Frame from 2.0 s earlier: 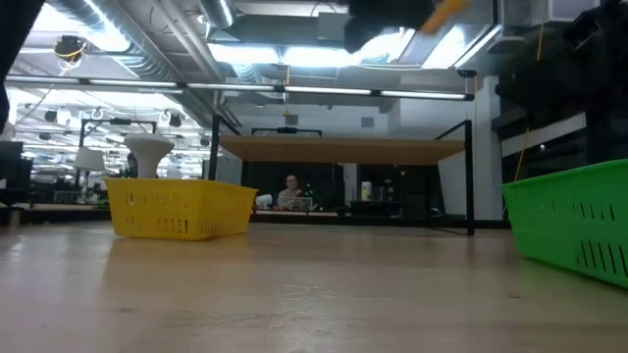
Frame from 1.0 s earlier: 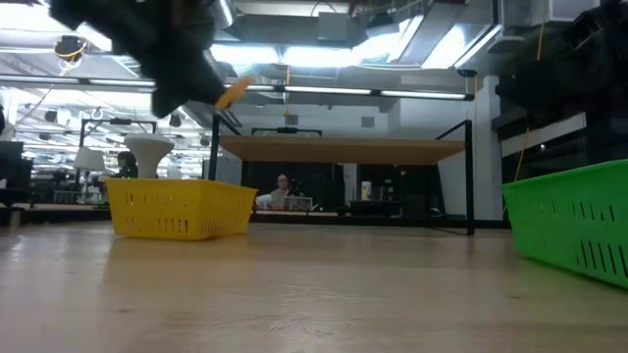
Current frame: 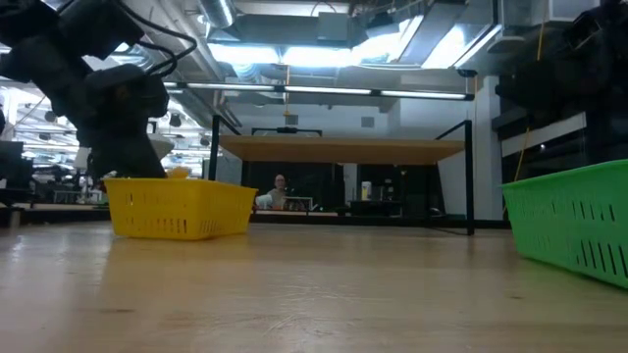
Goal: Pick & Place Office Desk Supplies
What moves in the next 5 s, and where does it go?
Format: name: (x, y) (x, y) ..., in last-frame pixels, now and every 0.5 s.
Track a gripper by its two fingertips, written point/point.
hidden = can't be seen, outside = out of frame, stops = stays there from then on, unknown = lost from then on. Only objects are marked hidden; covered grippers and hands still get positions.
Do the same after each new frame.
yellow plastic basket: (181, 209) (181, 209) (181, 209) (181, 209) (181, 209) (181, 209) (188, 191) (206, 147) (224, 102) (240, 67) (252, 63)
robot's left gripper: (166, 180)/(168, 176) (193, 137)/(195, 121) (164, 108)/(148, 99) (133, 162)/(104, 159) (154, 165)/(119, 164) (166, 188)/(141, 186) (162, 203)/(140, 202) (147, 208)/(145, 208) (202, 94)/(202, 94) (226, 9)/(225, 9) (246, 33)/(246, 33)

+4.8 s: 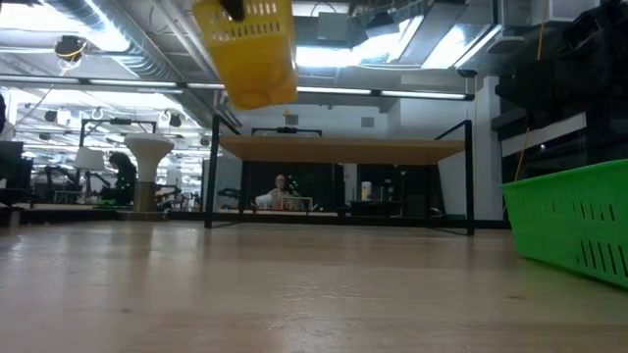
yellow plastic basket: (249, 47) (257, 88) (261, 90) (261, 100) (262, 110) (266, 114) (267, 117) (265, 121) stops
robot's left gripper: (243, 19)/(243, 19) (253, 66)/(253, 66) (257, 57)/(257, 57) (263, 58)/(263, 58) (258, 104)/(258, 104) (262, 110)/(262, 110) (260, 117)/(259, 117) (259, 129)/(259, 129) (253, 131)/(252, 130) (256, 131)/(251, 128) (284, 77)/(284, 71)

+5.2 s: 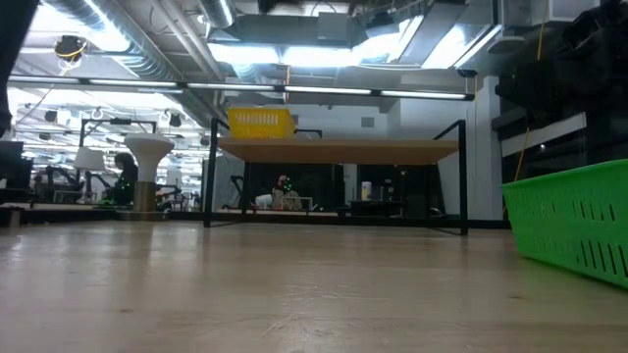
black plastic basket: hidden hidden hidden hidden hidden hidden hidden hidden hidden (62, 103) (112, 71)
robot's left gripper: (303, 20)/(305, 2) outside outside outside outside outside outside outside outside (113, 55)/(114, 54) (141, 46)/(141, 46)

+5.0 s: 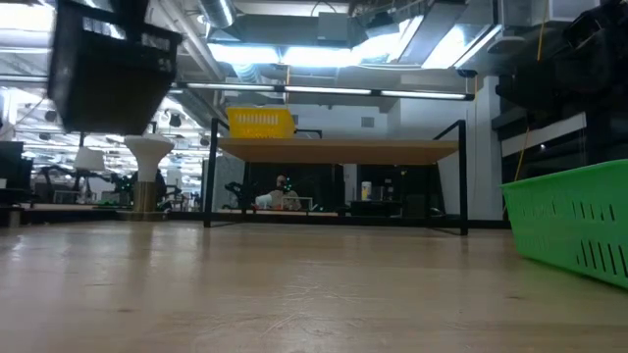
black plastic basket: (112, 71) (161, 83) (168, 82) (212, 72) (290, 29) (327, 38) (333, 71) (326, 108) (330, 111) (328, 118) (324, 125)
robot's left gripper: (141, 46)/(141, 46) (177, 62)/(177, 62) (173, 58)/(173, 58) (196, 46)/(195, 46) outside (307, 7)/(307, 6) (333, 43)/(333, 43) (327, 95)/(327, 95) (331, 101)/(331, 101) (333, 124)/(333, 124) (326, 129)/(326, 130)

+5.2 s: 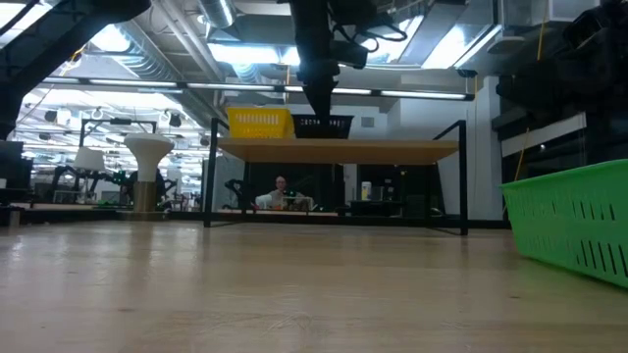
robot's left gripper: (327, 129)/(327, 129) (330, 113)/(330, 113) (324, 114)/(324, 114) (327, 114)/(327, 114) (327, 114)/(327, 114) (335, 108)/(335, 110) outside outside outside outside outside

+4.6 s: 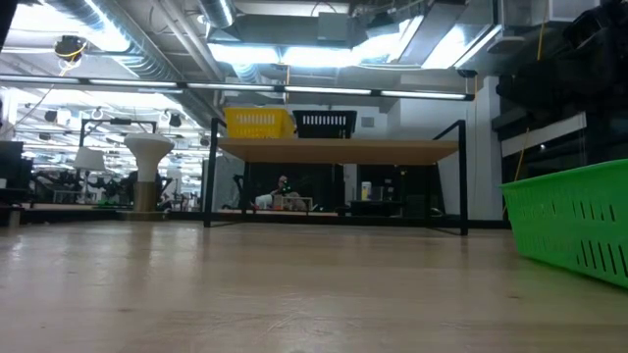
robot's left gripper: outside outside outside outside outside outside (71, 9)/outside (40, 46)/(17, 27) outside (35, 29)/(8, 10) (74, 35)/(53, 18)
robot's right gripper: (516, 68)/(497, 86) (511, 79)/(494, 82) (515, 44)/(496, 61) (527, 6)/(503, 32) outside/(501, 27) outside/(501, 26) outside/(499, 30) outside/(502, 19) (486, 51)/(477, 87) (472, 46)/(468, 82) outside

